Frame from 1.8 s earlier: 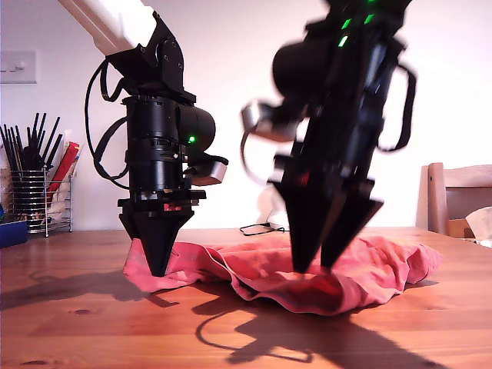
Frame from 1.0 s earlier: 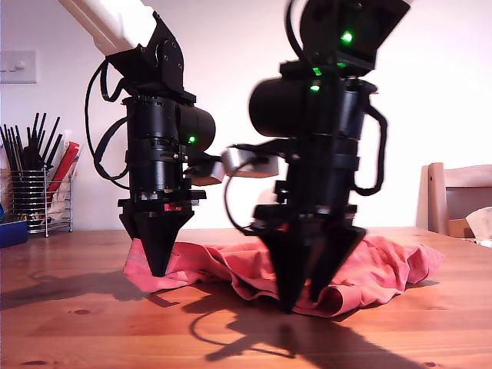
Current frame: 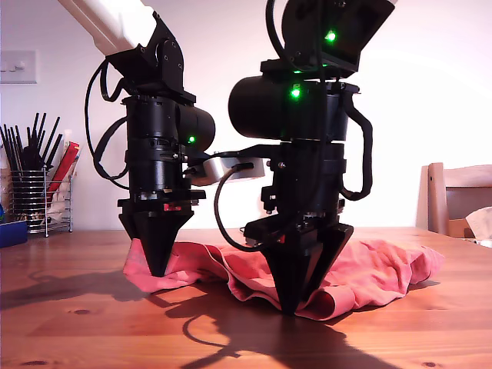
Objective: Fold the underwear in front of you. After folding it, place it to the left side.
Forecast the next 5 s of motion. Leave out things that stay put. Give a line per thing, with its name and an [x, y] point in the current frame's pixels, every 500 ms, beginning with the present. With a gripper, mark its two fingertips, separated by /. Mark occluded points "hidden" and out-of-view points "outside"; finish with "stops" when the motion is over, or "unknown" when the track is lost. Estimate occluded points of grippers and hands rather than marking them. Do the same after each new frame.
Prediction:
pink underwear: [296, 272] [294, 271] [292, 275] [280, 263] [274, 251] [283, 237] [284, 205] [261, 184] [253, 209] [250, 246] [243, 265]
robot's left gripper: [159, 279]/[160, 280] [153, 281]/[154, 281] [138, 279]/[139, 279] [139, 262]/[140, 262] [131, 235]/[132, 235] [162, 222]/[162, 223] [177, 181]/[178, 182] [179, 121]/[180, 122] [156, 186]/[156, 186] [147, 256]/[148, 256] [121, 302]/[122, 302]
robot's right gripper: [293, 315]/[308, 303] [303, 308]/[305, 306] [315, 317]/[316, 315] [337, 291]/[338, 290] [353, 254]/[355, 253] [338, 206]/[339, 205] [329, 150]/[331, 149] [334, 114]/[335, 113] [325, 176]/[327, 175] [352, 256]/[353, 255] [372, 293]/[375, 293]

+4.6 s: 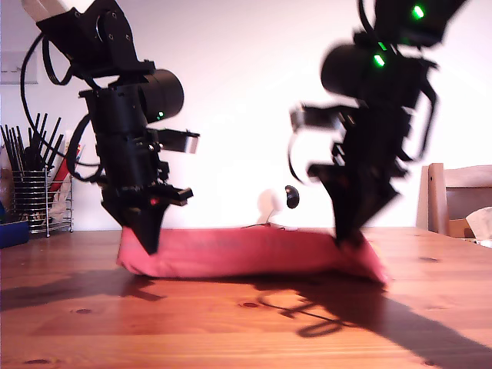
pink underwear: [250, 253] [241, 268] [232, 284] [224, 297] stops
robot's left gripper: [146, 270]/[147, 270] [115, 308]/[116, 308] [86, 319]/[102, 320] [63, 310]/[93, 308] [87, 267]/[110, 266] [144, 234]/[144, 234] [157, 215]/[157, 215] [161, 218]/[161, 218] [163, 249]/[163, 249] [149, 263]/[149, 263] [167, 254]/[169, 252]
robot's right gripper: [359, 269]/[361, 268] [378, 296]/[380, 296] [395, 302]/[407, 305] [381, 291]/[396, 300] [325, 249]/[334, 255] [256, 235]/[257, 235] [194, 252]/[195, 253] [200, 293]/[201, 294] [200, 298]/[200, 298] stops

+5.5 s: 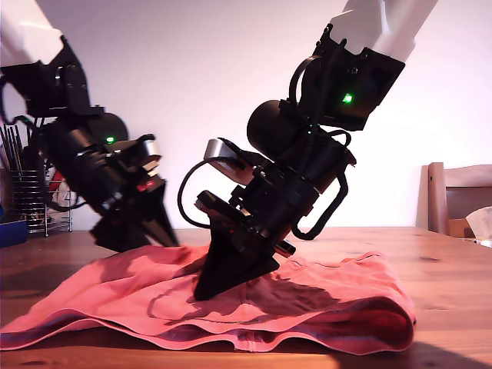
pink underwear: [224, 299] [225, 298] [226, 296] [226, 295] [225, 294] [223, 295] [220, 297] [217, 299] [202, 300] [184, 300] [167, 301]
robot's left gripper: [160, 266]/[176, 253] [163, 272]/[174, 264] [163, 261]/[164, 261] [160, 233]/[161, 233] [129, 232]/[139, 231] [135, 250]/[145, 243] [126, 305]/[135, 298] [98, 318]/[108, 312] [57, 328]/[67, 326] [25, 326]/[35, 328] [7, 312]/[14, 318]
robot's right gripper: [196, 299]/[197, 300] [194, 299]/[195, 299] [195, 301]/[196, 301] [198, 302]/[199, 302] [200, 304]/[201, 304] [202, 306]/[203, 307] [202, 308]/[203, 308] [218, 306]/[219, 306] [258, 261]/[259, 261] [281, 274]/[282, 274] [283, 299]/[284, 299]

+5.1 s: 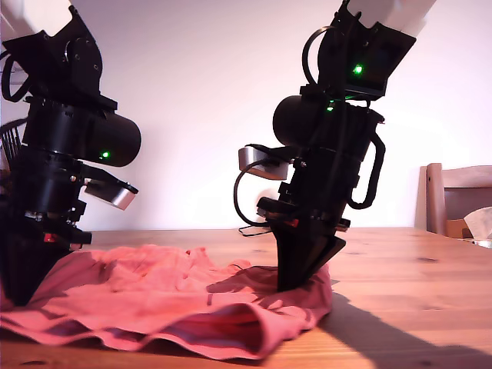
pink underwear: [163, 301] [161, 310] [163, 316] [168, 318] [164, 313] stops
robot's left gripper: [11, 305]/[18, 312] [70, 276]/[77, 283] [166, 271]/[173, 276] [163, 270]/[170, 276] [120, 265]/[126, 271] [147, 246]/[155, 252] [146, 207]/[152, 207] [151, 189]/[151, 189] [80, 135]/[80, 135] [13, 168]/[19, 162] outside/[18, 279]
robot's right gripper: [282, 301]/[283, 301] [220, 326]/[221, 326] [153, 348]/[154, 348] [171, 343]/[173, 343] [179, 341]/[180, 341] [175, 336]/[175, 336] [181, 259]/[182, 259] [217, 233]/[218, 233] [264, 110]/[265, 110] [299, 193]/[310, 198] [287, 261]/[316, 281]

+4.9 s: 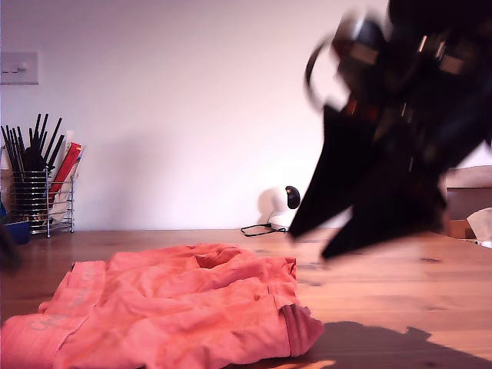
pink underwear: [163, 311] [165, 311] [168, 310] [168, 310] [175, 308] [184, 305] [187, 305] [183, 309] [182, 310] [181, 311] [179, 314]
robot's left gripper: outside/[17, 258] outside/[27, 337] outside/[49, 337] outside/[42, 341] [5, 361]/[50, 330] [54, 364]/[93, 334] [77, 358]/[79, 357] outside/[65, 367] outside outside outside
robot's right gripper: [289, 232]/[317, 252] [278, 271]/[307, 291] [278, 261]/[307, 281] [276, 258]/[304, 278] [273, 254]/[301, 274] [273, 253]/[301, 273] [273, 254]/[301, 273] [298, 272]/[334, 293] [305, 329]/[343, 345] [302, 327]/[338, 340] [331, 343]/[334, 344]

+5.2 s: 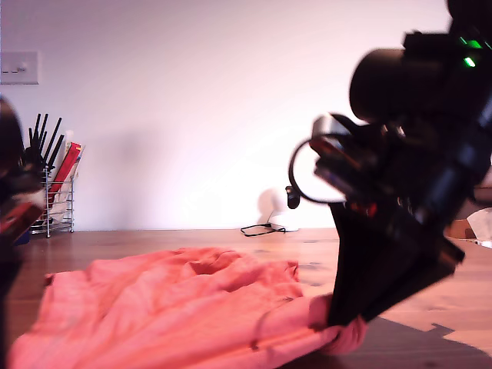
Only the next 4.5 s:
pink underwear: [177, 315] [169, 307] [172, 276] [180, 264] [199, 264] [210, 263] [206, 263] [191, 252] [168, 251] [153, 255]
robot's left gripper: outside [3, 354]/[4, 353] [59, 225]/[60, 224] [58, 231]/[59, 229] [86, 233]/[87, 231] [113, 203]/[114, 201] [120, 211]/[121, 209] [106, 173]/[107, 171] [87, 177]/[88, 175] [58, 187]/[59, 185]
robot's right gripper: [333, 331]/[336, 333] [328, 253]/[330, 254] [299, 181]/[301, 182] [335, 189]/[337, 190] [378, 187]/[380, 188] [395, 161]/[397, 161] [333, 149]/[335, 150] [296, 132]/[298, 132] [258, 127]/[260, 127] [227, 150]/[229, 150]

